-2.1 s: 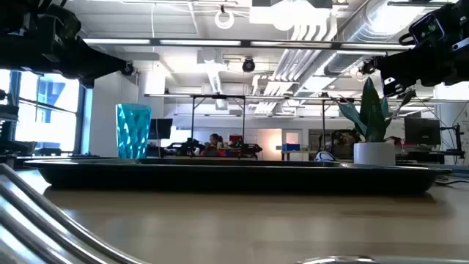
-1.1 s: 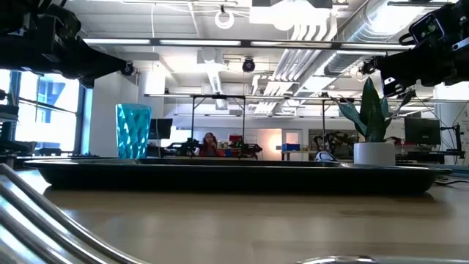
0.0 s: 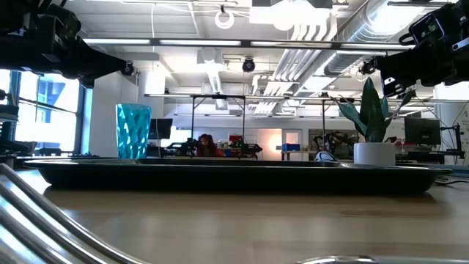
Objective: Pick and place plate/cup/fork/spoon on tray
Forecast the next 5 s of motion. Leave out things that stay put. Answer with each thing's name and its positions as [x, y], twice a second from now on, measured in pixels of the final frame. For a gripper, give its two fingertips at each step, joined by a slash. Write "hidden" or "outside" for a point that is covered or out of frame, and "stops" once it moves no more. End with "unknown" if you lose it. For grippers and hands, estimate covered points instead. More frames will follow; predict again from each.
robot's left gripper: [127, 65]/[127, 65] [127, 65]/[127, 65] [126, 76]/[126, 76] [127, 92]/[127, 92] [118, 95]/[117, 95] [113, 100]/[113, 99] [119, 97]/[119, 97] [123, 105]/[123, 105] [122, 121]/[122, 121] [125, 116]/[125, 116] [126, 97]/[126, 96]
robot's right gripper: [376, 65]/[376, 65] [376, 65]/[376, 65] [385, 59]/[385, 59] [384, 59]/[384, 59] [354, 67]/[354, 67] [340, 83]/[340, 83] [318, 54]/[318, 54] [230, 26]/[230, 26] [153, 0]/[153, 0] outside [98, 53]/[98, 53]

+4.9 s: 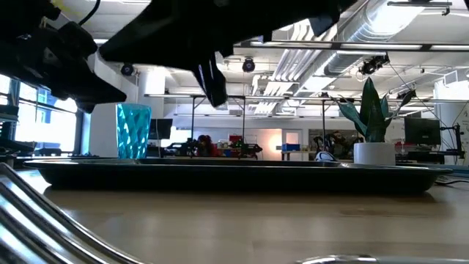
black tray: [238, 177] [238, 177] [238, 177] [238, 177] [245, 176] stops
blue plate: hidden hidden hidden hidden hidden hidden hidden hidden [25, 84] [77, 99] [149, 123]
robot's left gripper: [126, 97]/[126, 97] [127, 99]/[126, 98] [126, 114]/[126, 114] [127, 110]/[127, 110] [126, 108]/[126, 108] [123, 91]/[123, 91] [120, 99]/[119, 99] [117, 85]/[117, 85] [102, 58]/[102, 58] [96, 54]/[96, 54] [92, 53]/[92, 53]
robot's right gripper: [99, 52]/[99, 52] outside outside outside/[28, 175] outside outside outside outside [67, 85]/[67, 85] [196, 44]/[196, 44] [280, 93]/[280, 93]

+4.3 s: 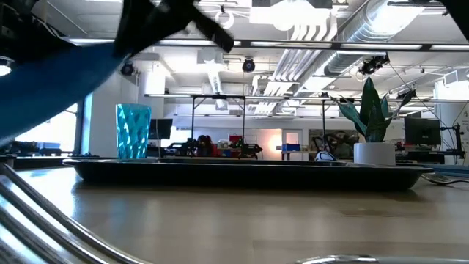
blue plate: [48, 89] [120, 114] [193, 138] [265, 162] stops
robot's left gripper: [98, 55]/[98, 55] [93, 53]/[93, 53] [93, 56]/[93, 56] [102, 70]/[101, 70] [105, 90]/[104, 89] [106, 89]/[106, 89] [107, 87]/[107, 87] [122, 80]/[122, 79] [128, 88]/[130, 88] [141, 104]/[143, 103] [161, 115]/[162, 114]
robot's right gripper: [119, 53]/[119, 53] [255, 48]/[255, 48] [301, 145]/[301, 145] [314, 160]/[317, 158] [309, 104]/[320, 102] [312, 43]/[319, 48] [315, 96]/[317, 98] [289, 110]/[293, 111] [259, 121]/[268, 124] [316, 132]/[325, 133] [399, 140]/[412, 142]

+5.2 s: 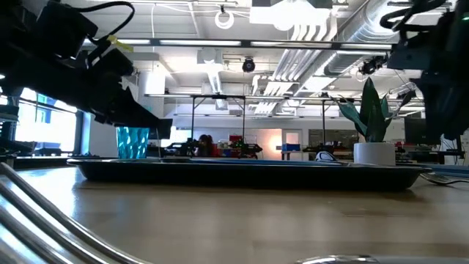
black tray: [249, 175] [249, 175] [249, 175] [249, 175] [249, 175] [249, 175] [254, 176] [265, 179] [270, 181] stops
blue plate: [265, 162] [265, 162] [265, 162] [265, 162] [265, 162] [265, 162] [270, 163] [281, 164] [287, 164] stops
metal spoon: [450, 180] [450, 180] [450, 180] [449, 180] [448, 180] [448, 180] [448, 180] hidden [442, 158] [420, 112] [352, 88]
robot's left gripper: [161, 126]/[163, 125] [169, 138]/[171, 137] [177, 151]/[179, 152] [167, 159]/[169, 159] [161, 159]/[162, 157] [172, 159]/[174, 159] [152, 175]/[152, 172] [136, 177]/[133, 173] [148, 159]/[147, 154] [169, 93]/[169, 85] [197, 72]/[200, 62]
robot's right gripper: [433, 140]/[448, 140] outside [468, 173]/outside outside outside [441, 150]/[448, 151] [468, 173]/outside outside outside [440, 106]/[440, 106] [328, 82]/[328, 82]

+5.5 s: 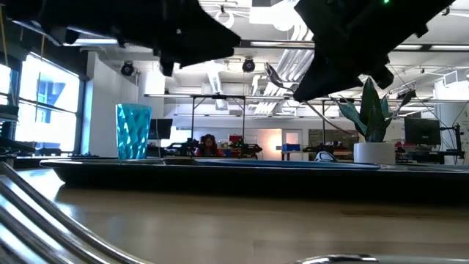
blue plate: [287, 164] [287, 164] [287, 164] [287, 164] [274, 164] stops
metal spoon: [307, 100] [298, 98] [292, 103] [292, 115] [186, 123] [158, 150] [160, 163] stops
robot's left gripper: [237, 53]/[243, 45] [255, 71]/[262, 63] [260, 86]/[266, 79] [276, 84]/[277, 83] [204, 87]/[204, 87] [187, 143]/[187, 141] [185, 165]/[183, 163] [185, 165]/[184, 162] [187, 139]/[190, 136] [183, 90]/[176, 78] [151, 55]/[124, 42]
robot's right gripper: [296, 99]/[296, 99] [287, 95]/[287, 95] [280, 100]/[280, 100] [281, 104]/[282, 104] [275, 92]/[284, 96] [254, 130]/[263, 134] [257, 125]/[266, 127] [258, 125]/[266, 127] [258, 121]/[267, 124] [263, 67]/[265, 80] [419, 196]/[375, 201]

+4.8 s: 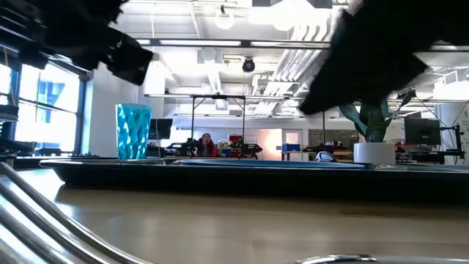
metal fork: [205, 242] [205, 242] [224, 238] [246, 148] [267, 58] [268, 42] [262, 45] [220, 117] [195, 161] stops
robot's left gripper: [151, 56]/[123, 40] [159, 70]/[138, 61] [164, 95]/[149, 87] [166, 89]/[154, 76] [185, 57]/[182, 40] [224, 23]/[229, 6] [224, 35]/[230, 25] [218, 13]/[218, 13] [204, 29]/[204, 28] [200, 43]/[202, 40] [198, 47]/[200, 43]
robot's right gripper: [323, 93]/[311, 114] outside outside [334, 77]/[334, 77] [277, 40]/[277, 40] [256, 59]/[256, 59] [264, 48]/[264, 48] [241, 65]/[246, 64] [242, 76]/[244, 76] [260, 158]/[261, 157] [271, 183]/[272, 180]

